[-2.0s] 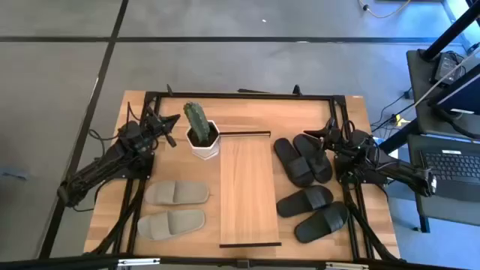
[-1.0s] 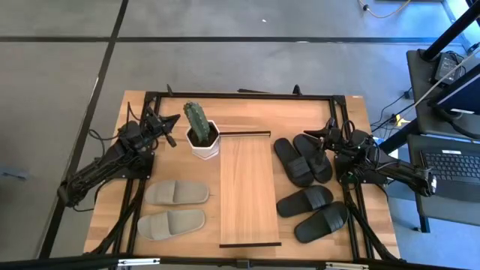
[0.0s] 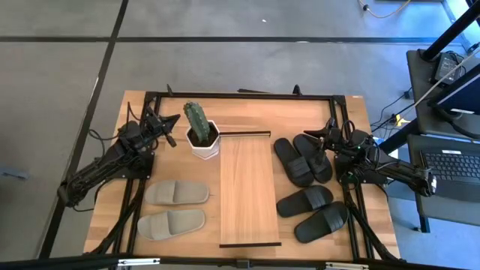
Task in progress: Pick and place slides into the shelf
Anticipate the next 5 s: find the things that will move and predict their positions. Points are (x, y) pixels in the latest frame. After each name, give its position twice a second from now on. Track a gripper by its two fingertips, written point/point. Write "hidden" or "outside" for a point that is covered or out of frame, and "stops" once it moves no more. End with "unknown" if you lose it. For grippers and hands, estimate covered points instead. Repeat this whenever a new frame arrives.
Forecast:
robot's left gripper: (180, 115)/(180, 115) (180, 115)/(180, 115) (180, 115)/(180, 115) (180, 115)/(180, 115) (180, 115)/(180, 115) (180, 115)/(180, 115) (180, 115)/(180, 115) (180, 115)/(180, 115) (180, 115)/(180, 115) (180, 115)/(180, 115) (187, 131)/(187, 131)
robot's right gripper: (303, 135)/(303, 132) (303, 135)/(303, 132) (303, 135)/(303, 132) (303, 135)/(303, 132) (303, 135)/(303, 132) (303, 135)/(303, 132) (302, 135)/(303, 133) (303, 135)/(303, 132) (302, 136)/(304, 131) (302, 138)/(305, 128) (305, 133)/(308, 123)

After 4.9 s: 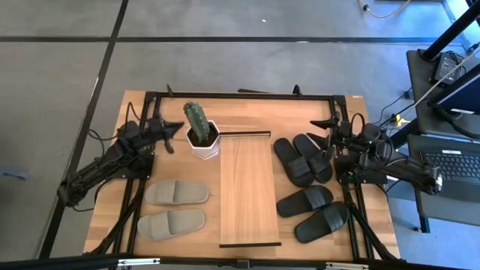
black slide sandal: (313, 158) (313, 158) (313, 158) (313, 158) (313, 158) (313, 158) (313, 158) (313, 158) (313, 158) (310, 161) (306, 166)
black slide sandal: (293, 162) (293, 162) (293, 162) (293, 162) (293, 162) (293, 162) (293, 162) (293, 162) (293, 162) (287, 165) (279, 168)
robot's right gripper: (306, 133)/(309, 122) (302, 134)/(305, 122) (310, 142)/(314, 131) (313, 163)/(316, 153) (317, 179)/(320, 168) (315, 179)/(318, 167) (319, 179)/(321, 168) (320, 173)/(322, 163) (320, 171)/(321, 163) (319, 168)/(320, 168) (321, 168)/(322, 167)

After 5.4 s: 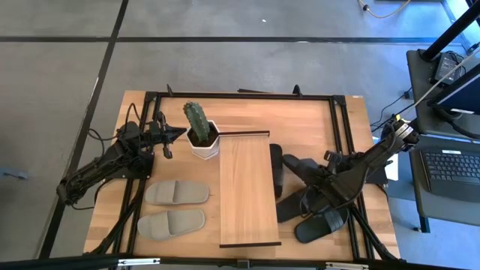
black slide sandal: (304, 170) (303, 169) (301, 166) (290, 152) (289, 136) (286, 112) (270, 103) (261, 111) (251, 132) (247, 140) (246, 143)
robot's right gripper: (315, 170)/(315, 169) (315, 169)/(315, 169) (311, 163)/(311, 163) (299, 150)/(299, 150) (297, 133)/(297, 133) (301, 106)/(301, 106) (280, 102)/(280, 102) (287, 103)/(287, 103) (272, 123)/(272, 123) (267, 140)/(267, 139) (268, 137)/(268, 137)

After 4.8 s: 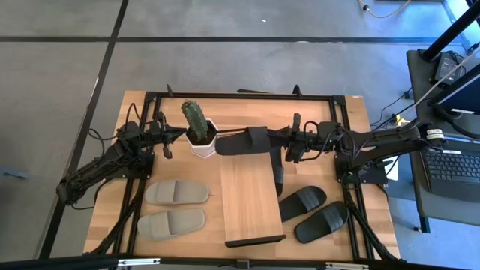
robot's right gripper: (267, 135)/(267, 135) (265, 136)/(265, 136) (261, 134)/(261, 134) (260, 133)/(260, 133) (260, 135)/(260, 133) (262, 132)/(262, 127) (268, 132)/(270, 126) (271, 150)/(273, 143) (283, 166)/(285, 159) (282, 189)/(284, 182) (274, 195)/(274, 189)

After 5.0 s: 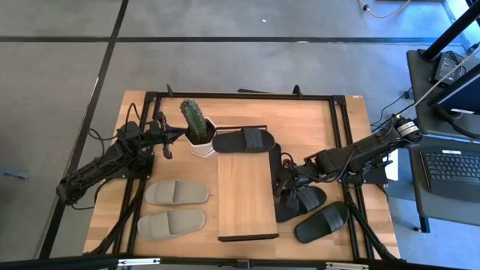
robot's right gripper: (274, 195)/(274, 189) (272, 194)/(272, 187) (278, 181)/(278, 174) (280, 185)/(280, 178) (280, 188)/(280, 181) (281, 189)/(281, 183) (280, 187)/(280, 181) (280, 190)/(280, 179) (279, 189)/(280, 176) (280, 182)/(282, 172) (282, 177)/(282, 176)

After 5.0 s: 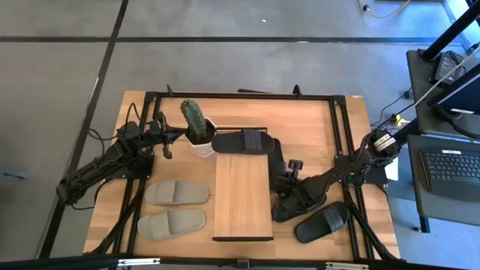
black slide sandal: (275, 166) (289, 165) (294, 169) (297, 173) (292, 178) (287, 182) (284, 184) stops
robot's right gripper: (282, 177)/(282, 176) (298, 170)/(298, 170) (305, 167)/(305, 167) (305, 169)/(305, 169) (300, 180)/(300, 180) (295, 188)/(295, 188) (292, 192)/(292, 192) (289, 196)/(289, 196) (289, 198)/(290, 197) (293, 203)/(295, 196) (286, 211)/(289, 200)

